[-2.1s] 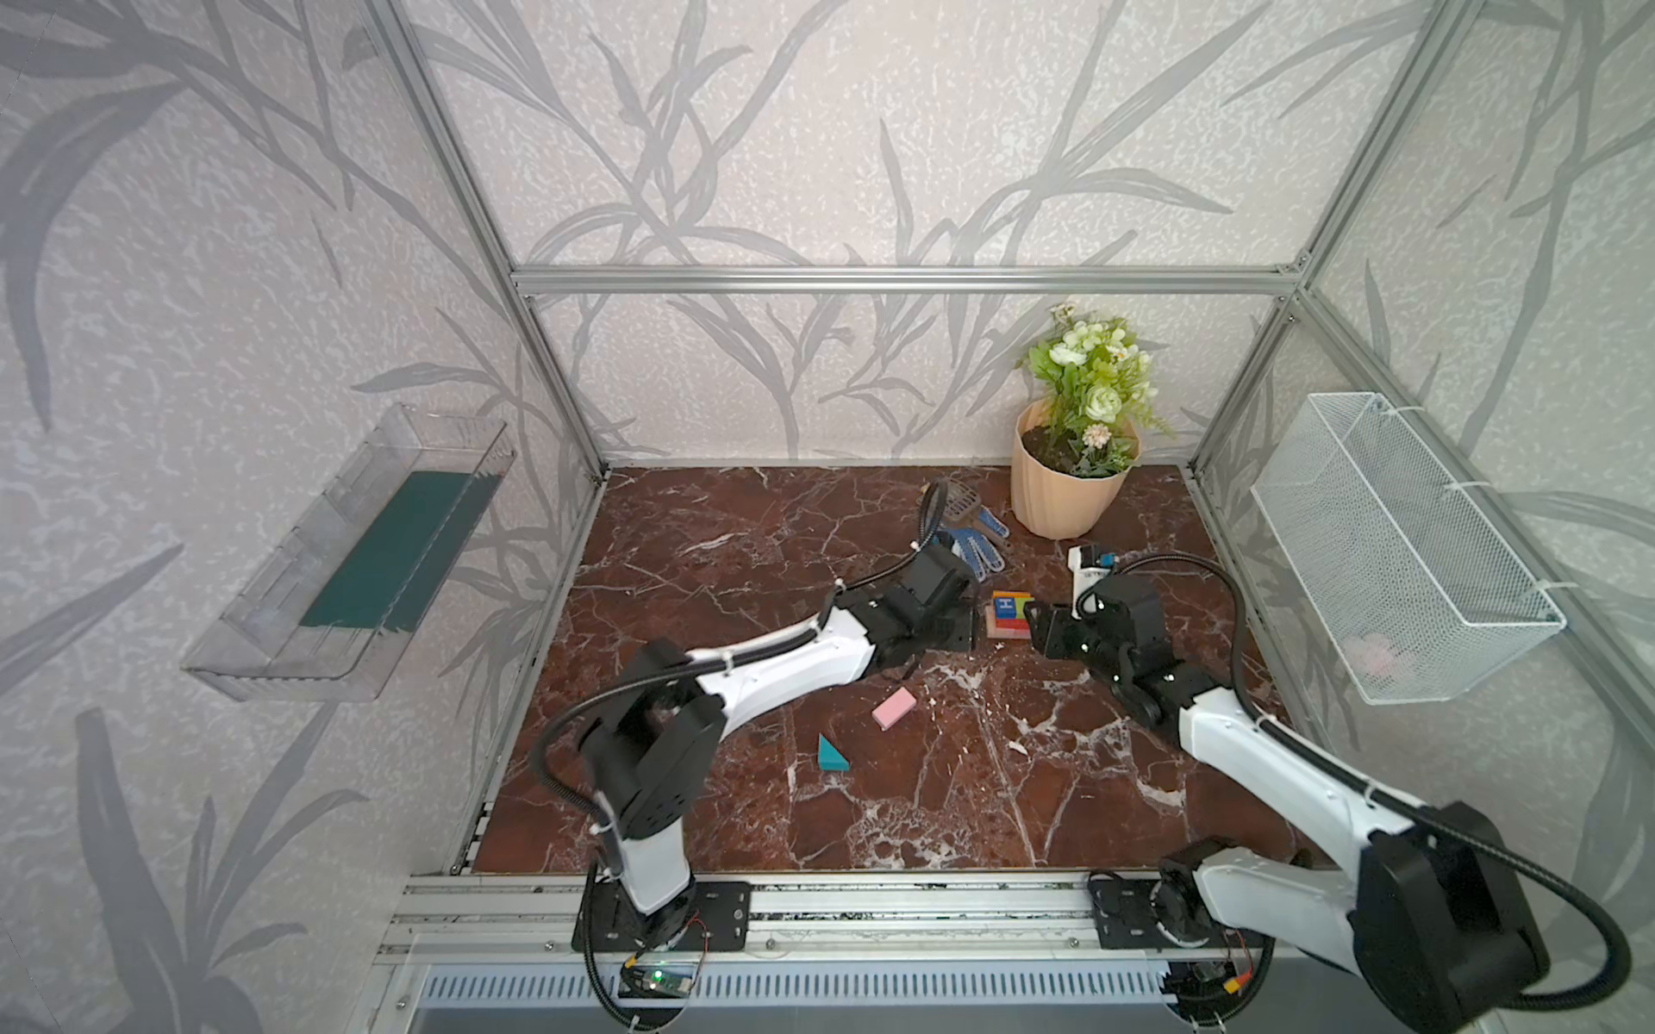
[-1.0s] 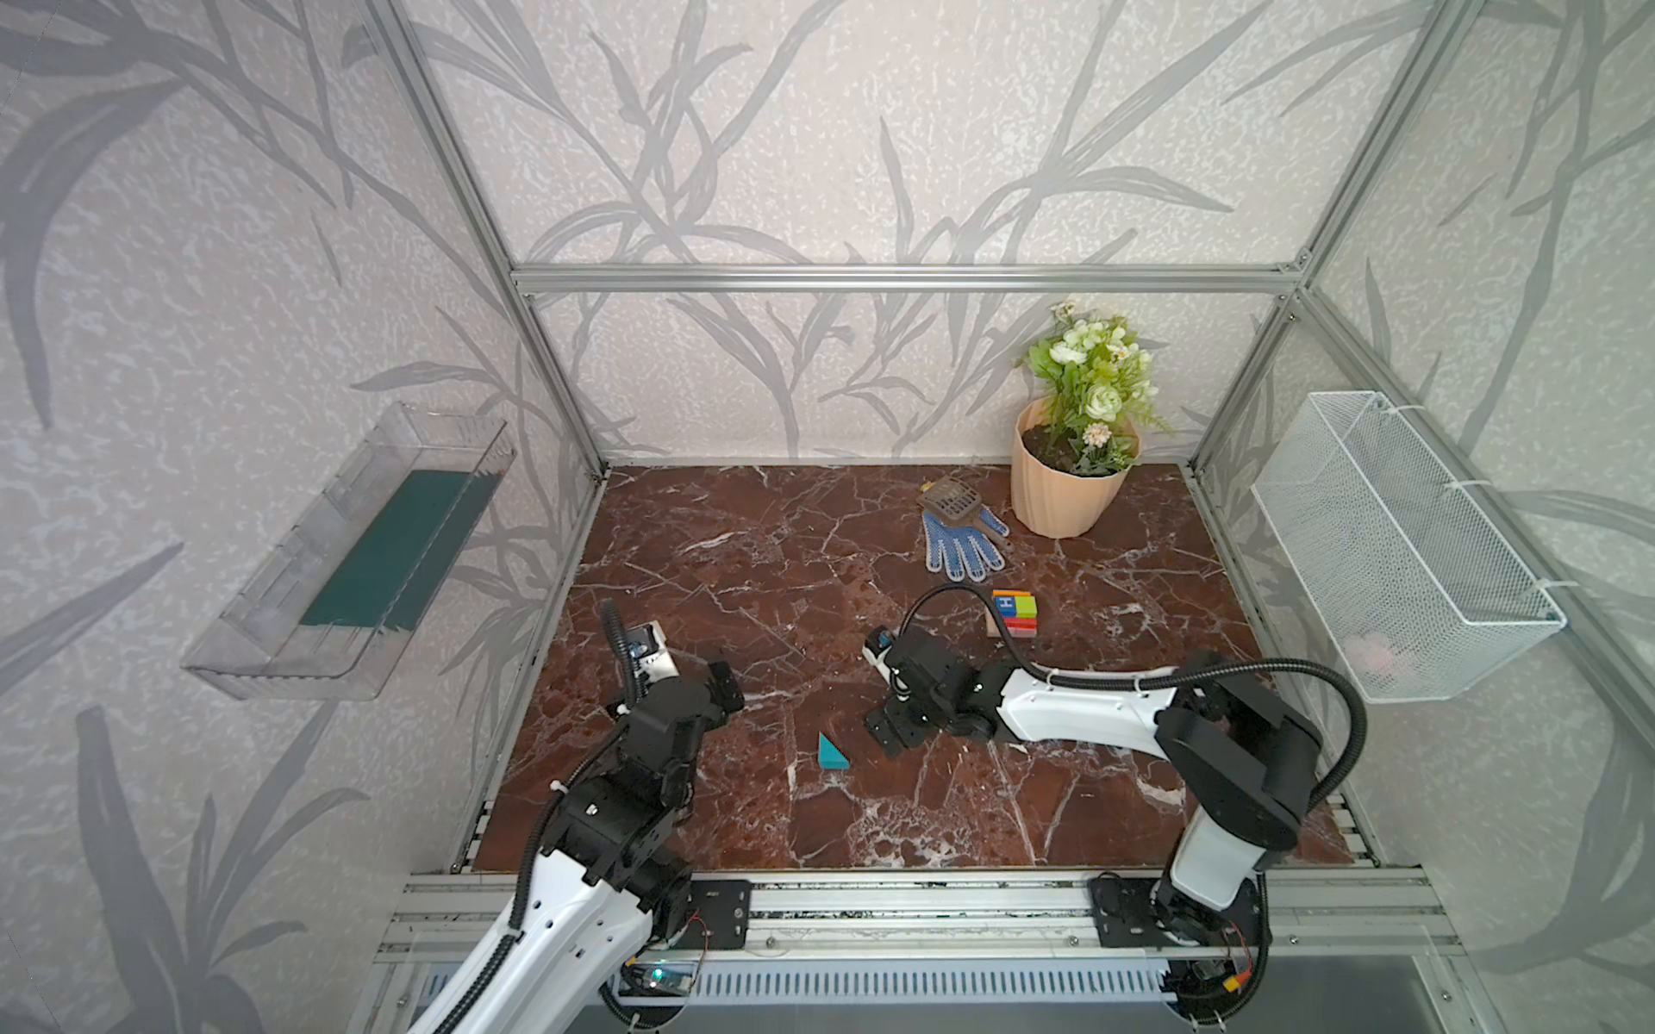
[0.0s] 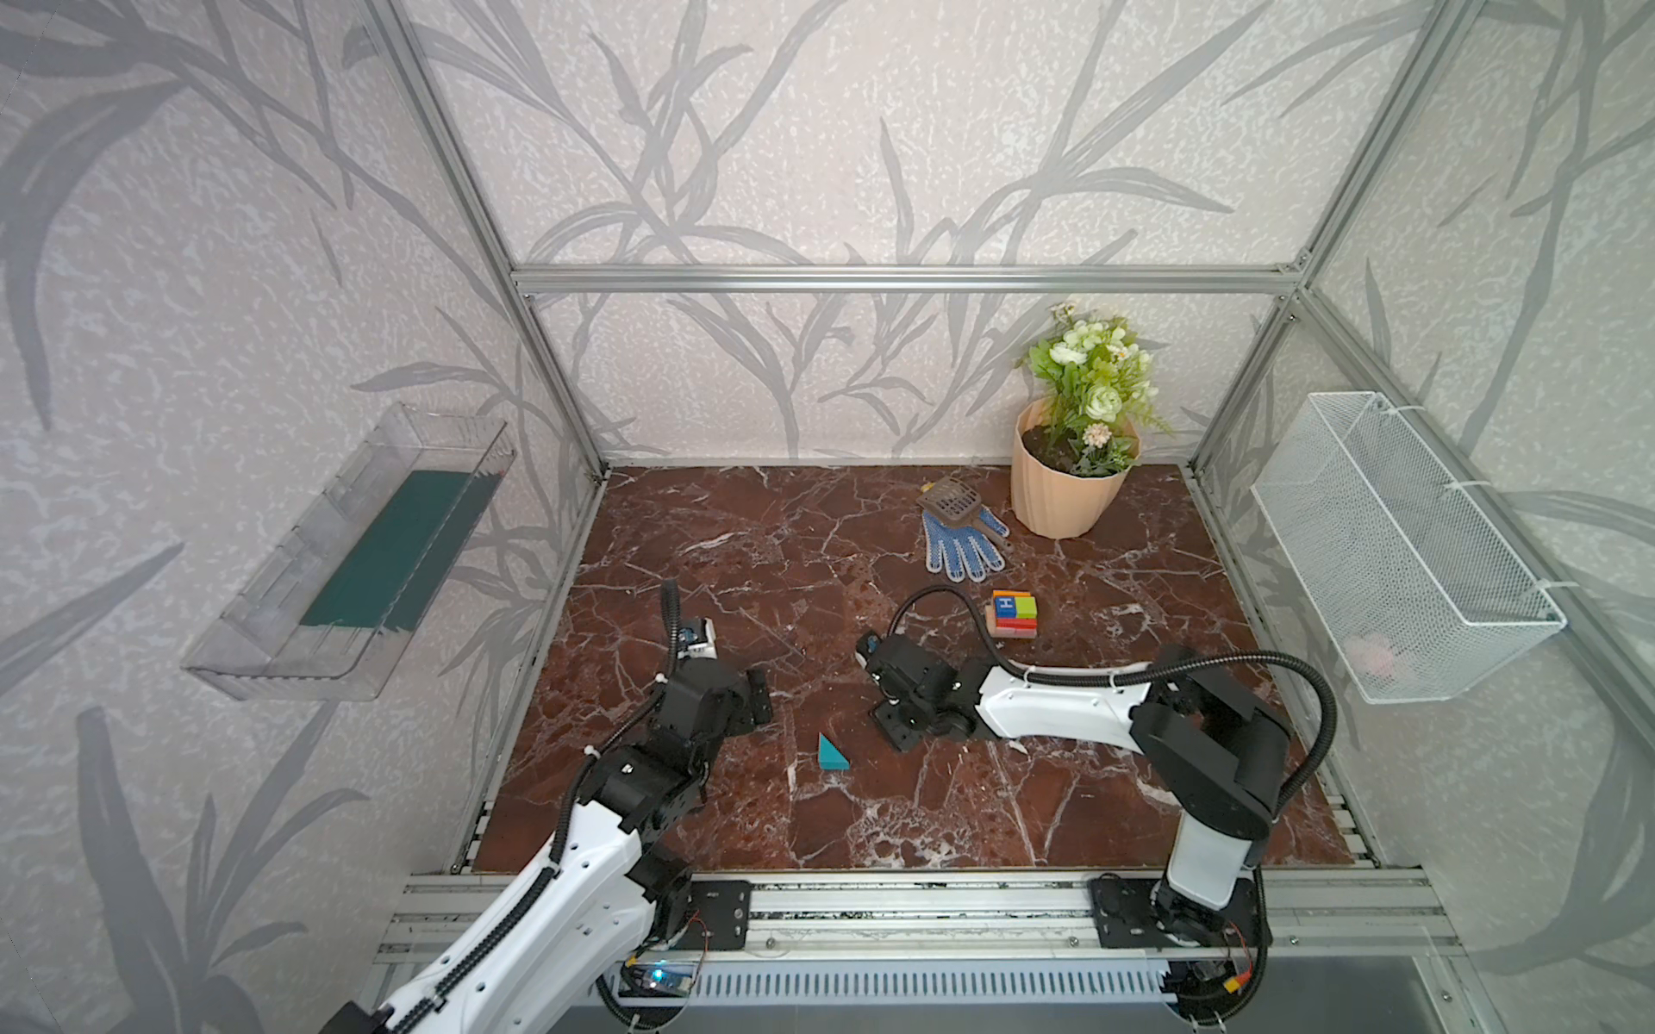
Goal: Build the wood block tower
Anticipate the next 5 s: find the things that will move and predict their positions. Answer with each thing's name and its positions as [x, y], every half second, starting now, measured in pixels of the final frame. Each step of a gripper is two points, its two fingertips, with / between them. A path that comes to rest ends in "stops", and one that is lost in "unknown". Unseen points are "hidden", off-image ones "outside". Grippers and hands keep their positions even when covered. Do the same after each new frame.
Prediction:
robot's left gripper: [692, 680]/[758, 671] [704, 676]/[763, 670] [706, 672]/[766, 667] [706, 673]/[773, 675] [729, 677]/[793, 686] stops
robot's right gripper: [879, 722]/[908, 696] [937, 669]/[975, 651] [1024, 636]/[1065, 637] [1018, 615]/[1057, 618] [1000, 607]/[1037, 607] stops

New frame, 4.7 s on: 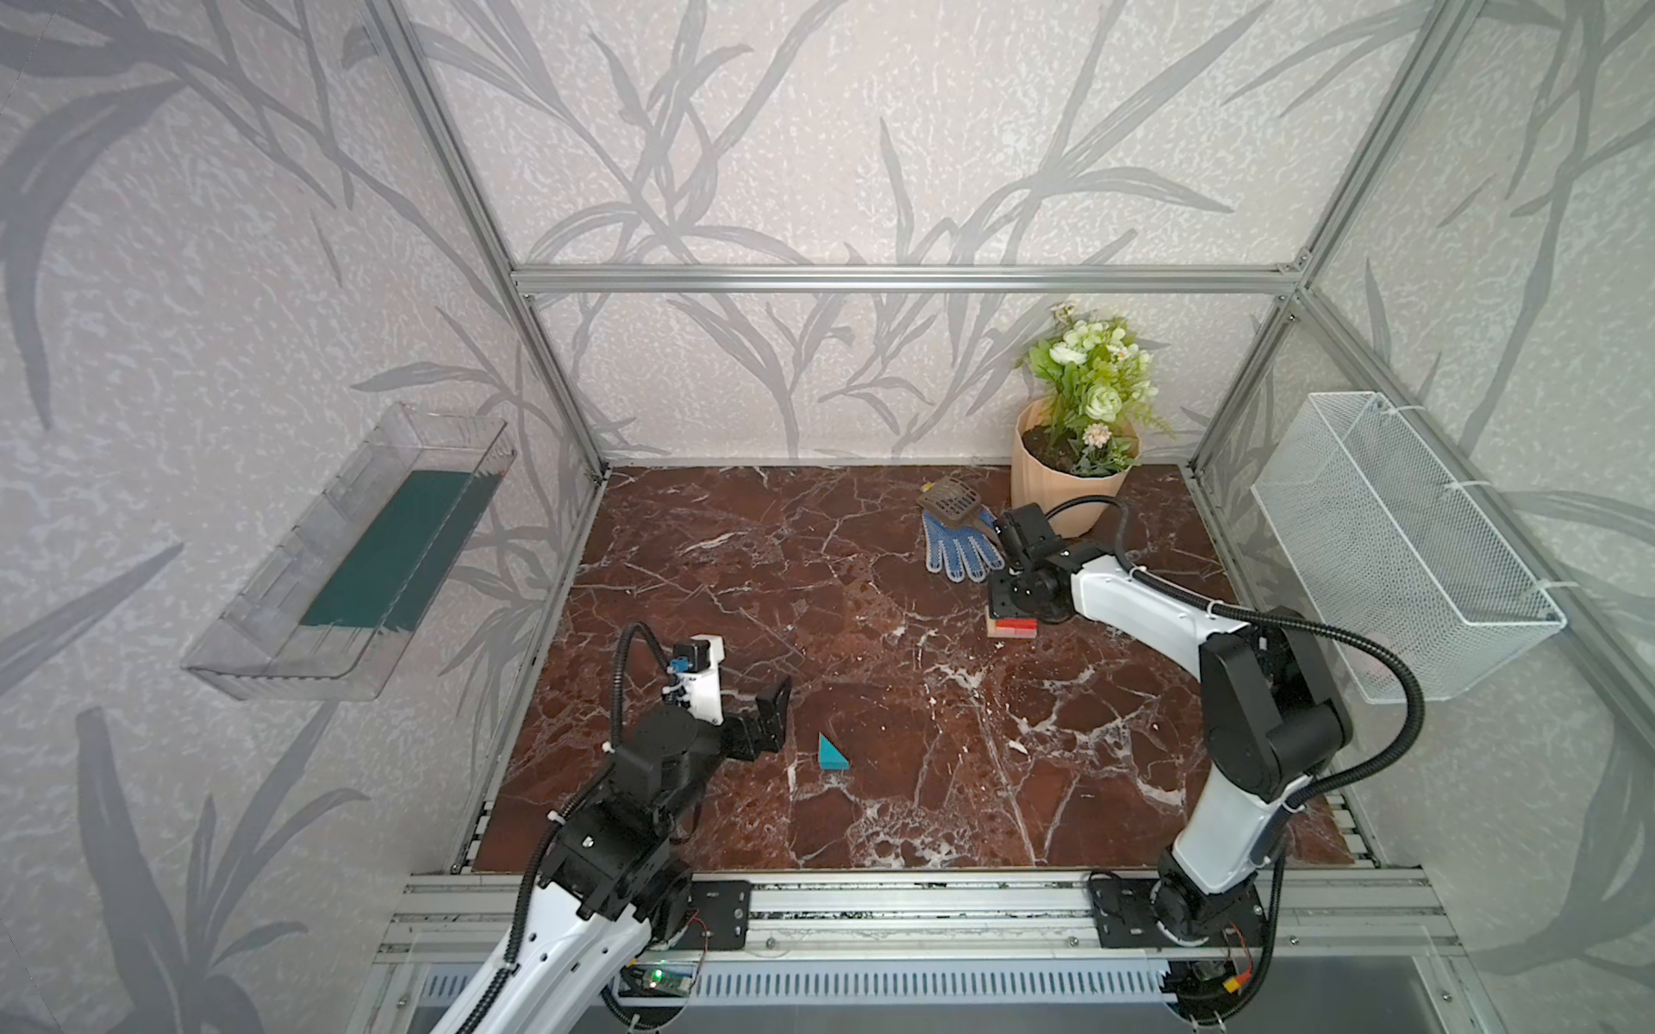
robot's left gripper: [724, 672]/[789, 681] [724, 672]/[789, 681] [724, 672]/[789, 681] [724, 672]/[789, 681] [724, 672]/[789, 681] [715, 672]/[782, 677] [687, 681]/[756, 674] [683, 681]/[753, 672] [670, 686]/[741, 673] stops
robot's right gripper: [997, 599]/[1034, 599] [998, 599]/[1035, 598] [998, 600]/[1034, 600] [998, 600]/[1034, 600] [996, 597]/[1055, 597] [956, 645]/[1017, 632] [846, 786]/[885, 742] [813, 787]/[842, 754] [823, 768]/[841, 750] [859, 731]/[865, 728] [847, 724]/[876, 709]

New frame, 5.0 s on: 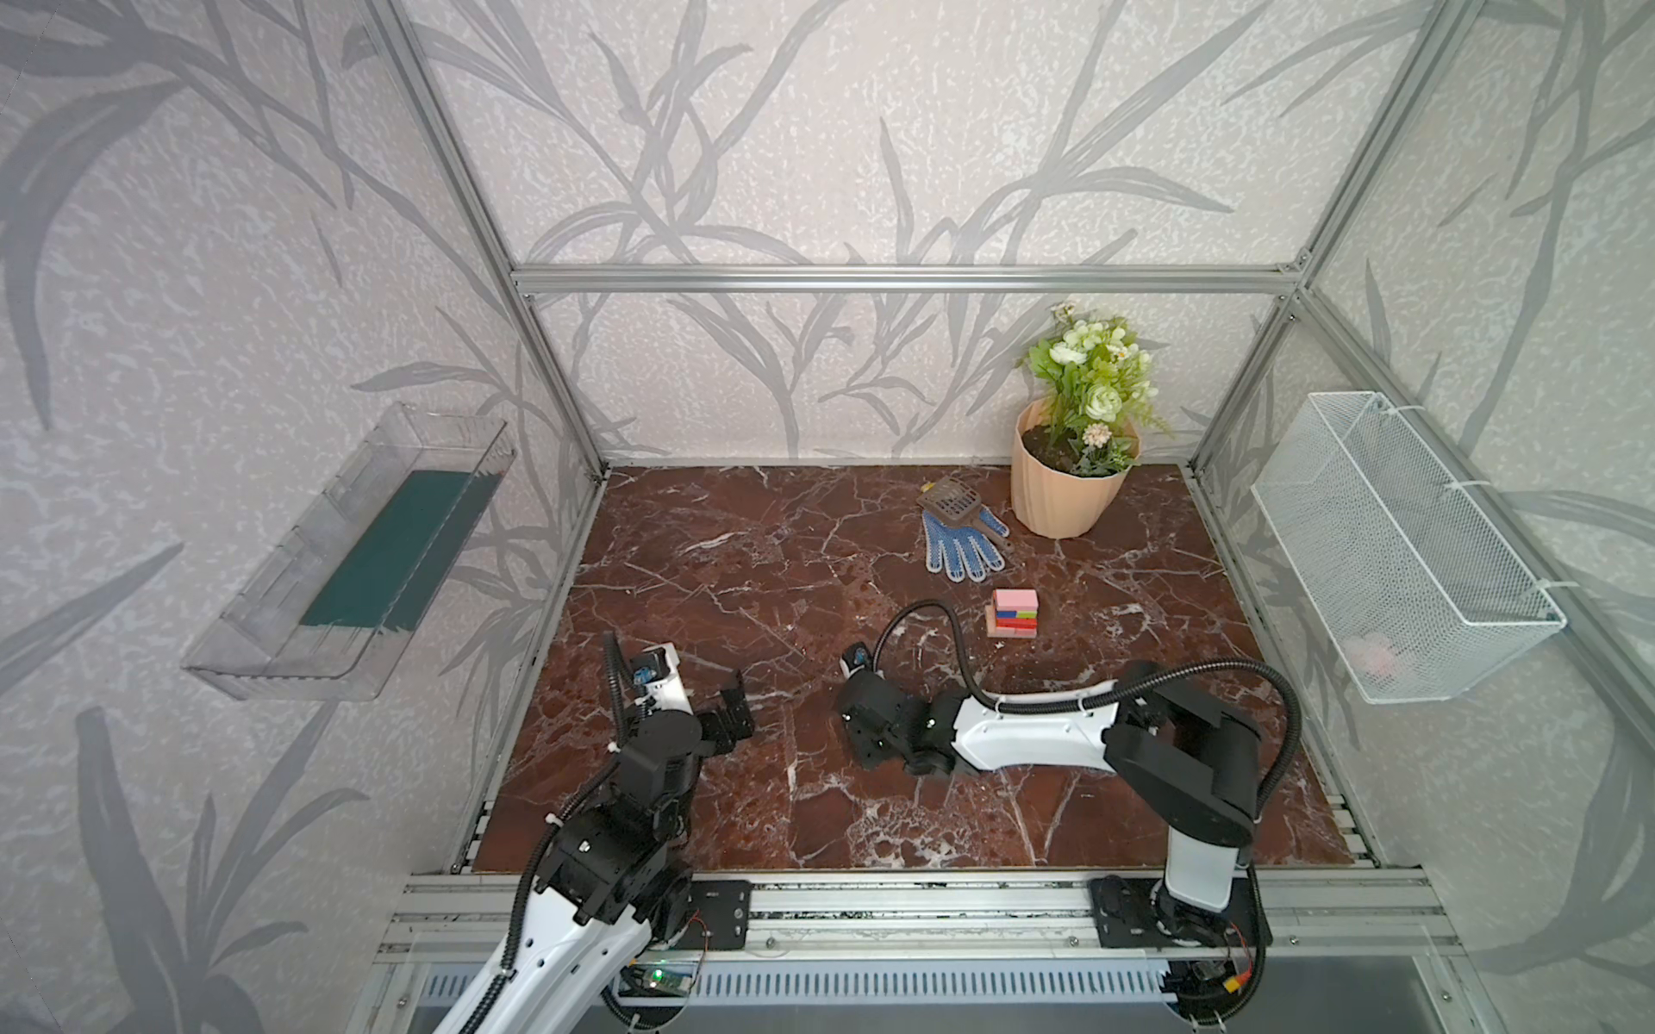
robot's left gripper: [669, 688]/[739, 673] [669, 688]/[739, 673] [669, 688]/[739, 673] [669, 688]/[739, 673] [669, 688]/[739, 673] [672, 688]/[742, 674] [748, 679]/[801, 671] [780, 678]/[829, 674] [761, 674]/[816, 670] [692, 683]/[758, 671] [679, 687]/[747, 672]
robot's right gripper: [850, 726]/[879, 711] [848, 711]/[863, 703] [851, 705]/[869, 696] [837, 702]/[867, 687] [848, 695]/[864, 688] [863, 704]/[877, 693] [864, 702]/[879, 697] [858, 673]/[884, 677] [881, 682]/[924, 680] [856, 699]/[901, 678] [880, 696]/[923, 676]

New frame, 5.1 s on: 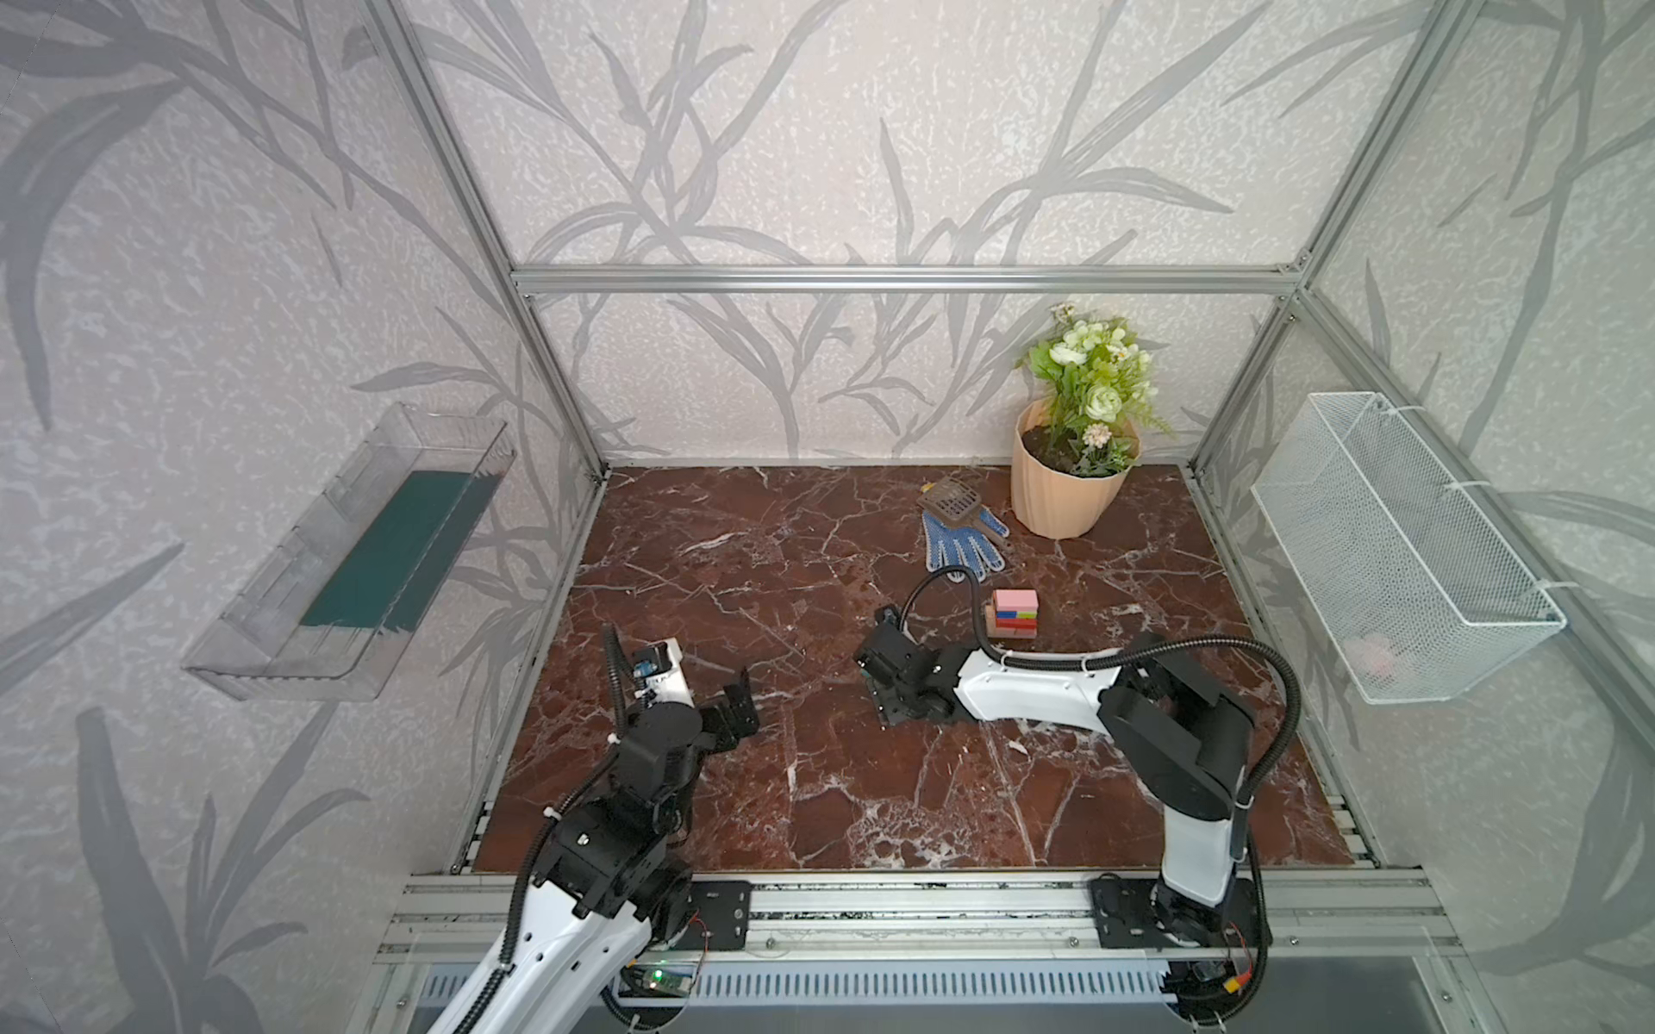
teal triangular block: hidden [882, 662] [882, 662] [882, 662] [882, 662] [881, 661] [879, 659] [879, 654] [882, 633] [941, 581] [992, 555]
robot's right gripper: [886, 690]/[929, 672] [894, 678]/[937, 663] [875, 683]/[907, 645] [887, 676]/[880, 626] [896, 669]/[887, 628] [889, 671]/[884, 636] [881, 672]/[878, 644] [880, 664]/[879, 648] [886, 644]/[884, 626] [947, 599]/[945, 581] [995, 564]/[996, 546]

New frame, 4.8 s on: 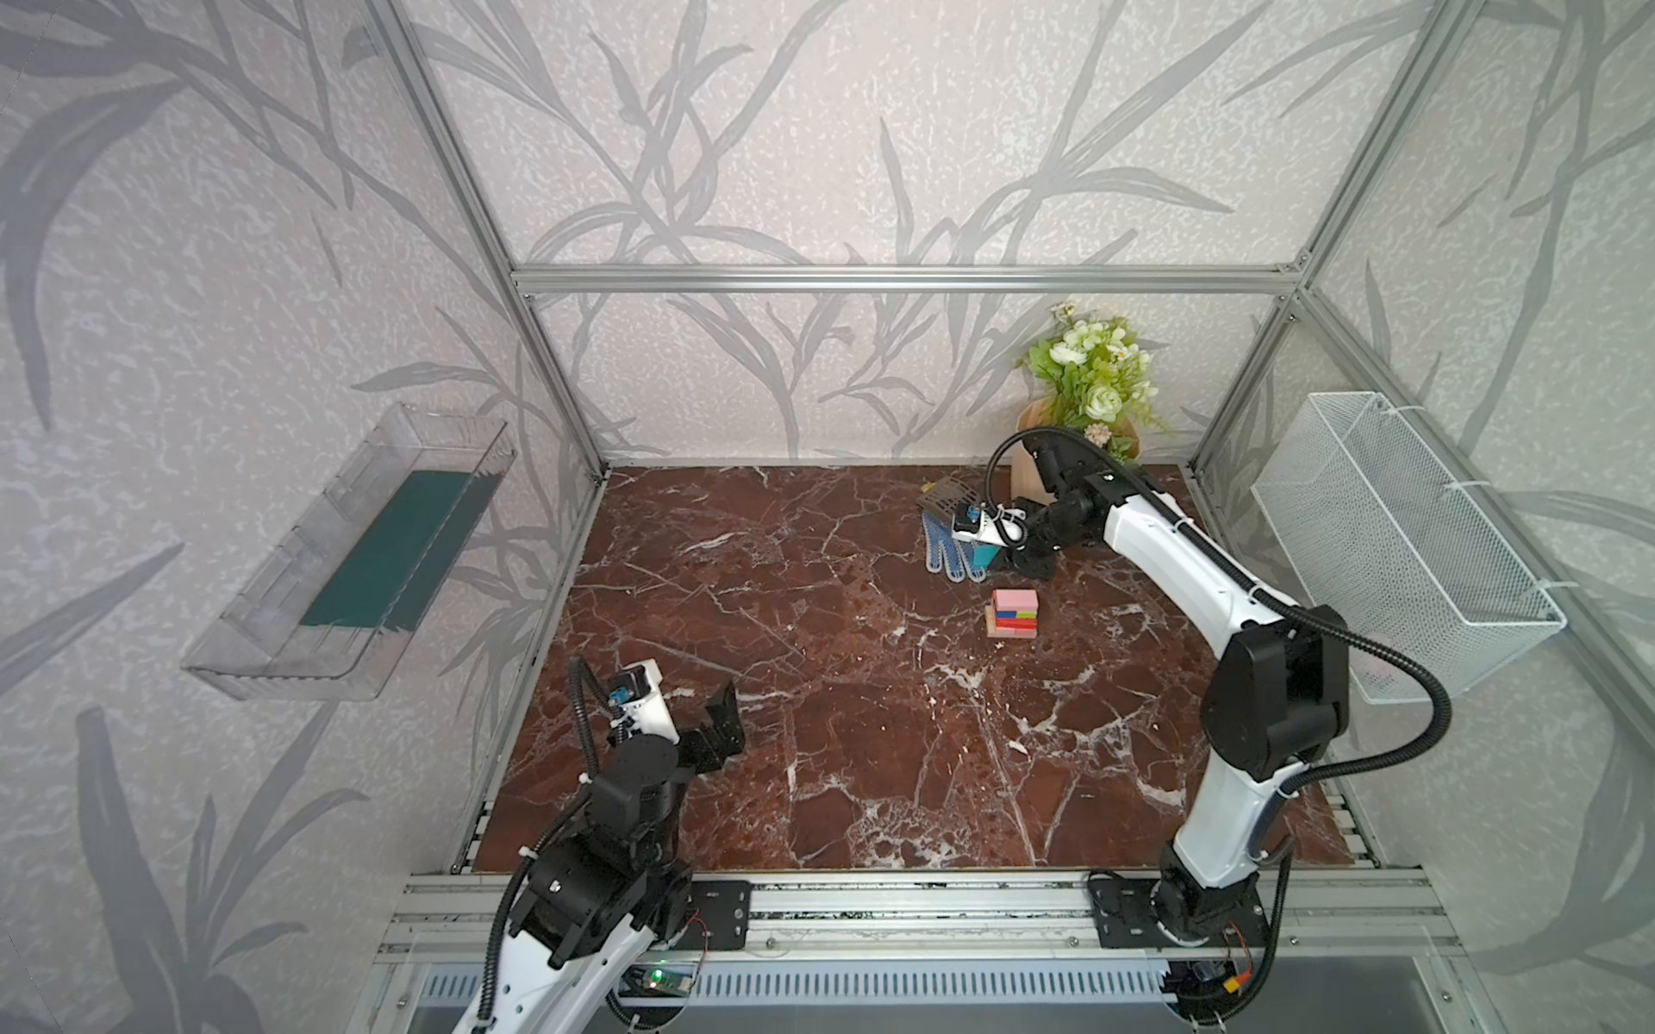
teal triangular block: [988, 553] [1001, 560] [1016, 584] [1015, 583] [1014, 580] [1014, 589] stops
robot's right gripper: [989, 568]/[989, 550] [1001, 568]/[1002, 551] [1020, 603]/[1019, 586] stops

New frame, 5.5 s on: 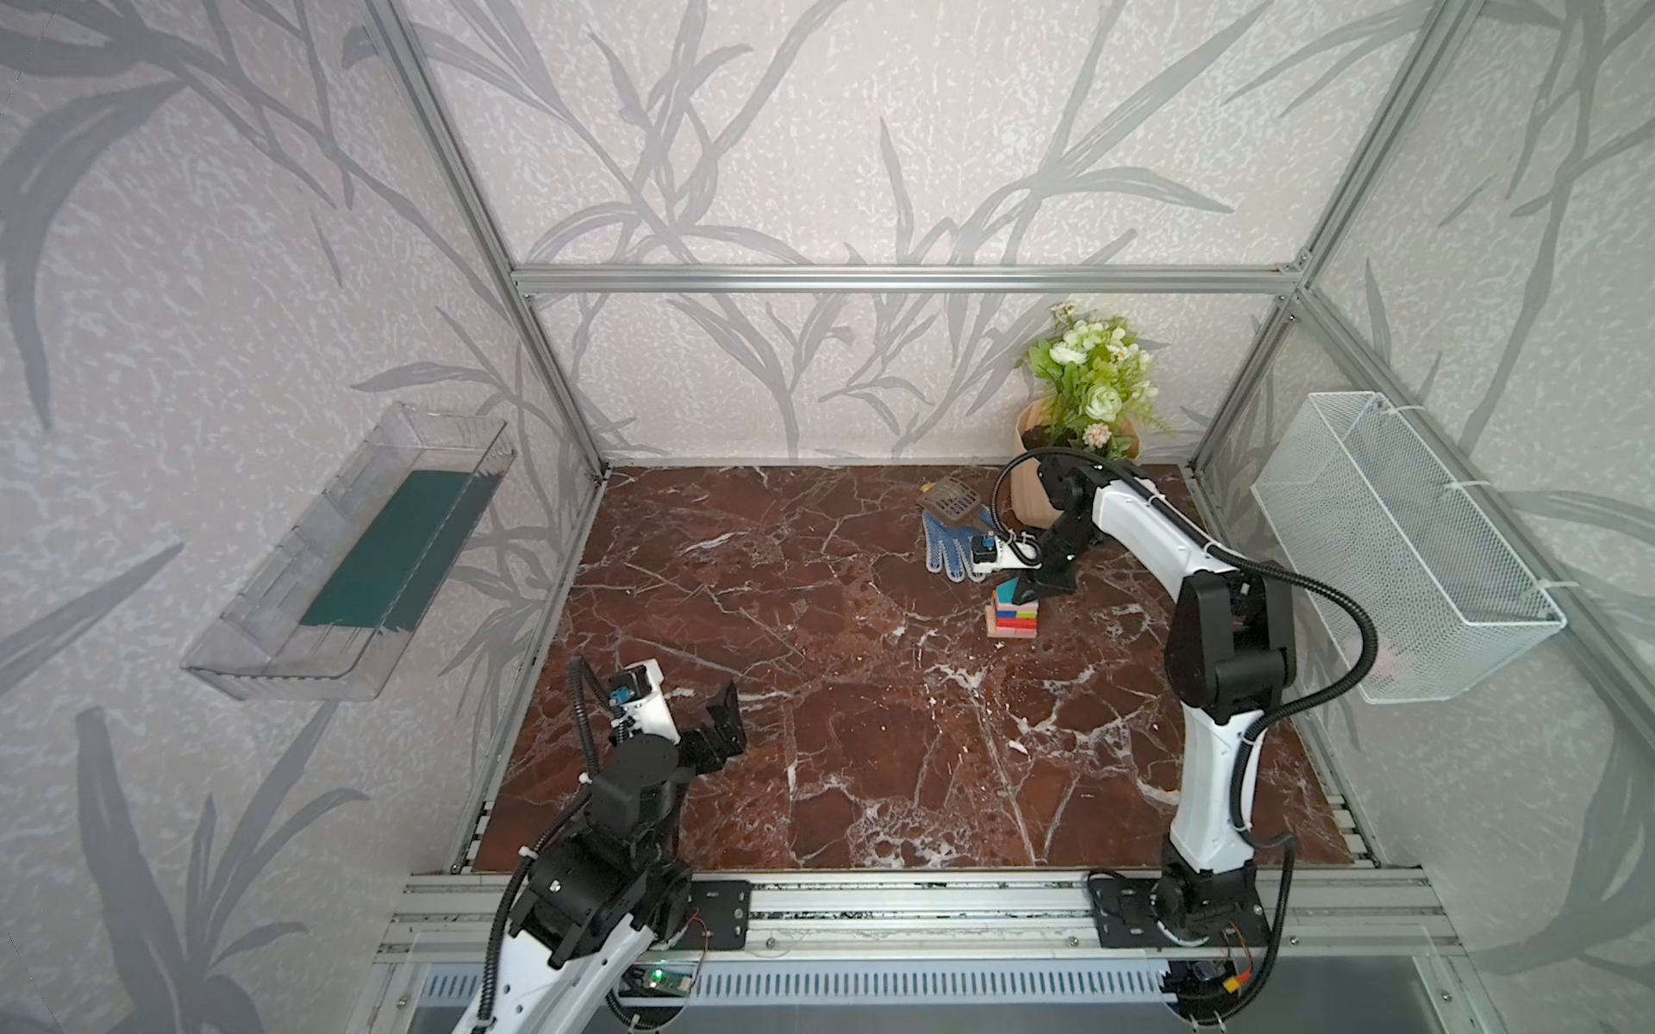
robot's left gripper: [666, 700]/[734, 685] [667, 700]/[734, 685] [667, 700]/[734, 685] [667, 700]/[734, 685] [667, 700]/[735, 685] [667, 700]/[735, 685] [667, 700]/[735, 685] [667, 700]/[734, 685] [655, 701]/[724, 681] [643, 675]/[717, 656] [616, 648]/[683, 627]
robot's right gripper: [1015, 602]/[1012, 587] [1016, 604]/[1012, 585] [1017, 609]/[1012, 582] [1018, 608]/[1014, 584] [1017, 606]/[1014, 584] [1015, 602]/[1012, 583] [1015, 604]/[1012, 584] [1001, 617]/[999, 559] [1055, 574]/[1107, 548] [1104, 607]/[1167, 614] [1075, 615]/[1134, 613]

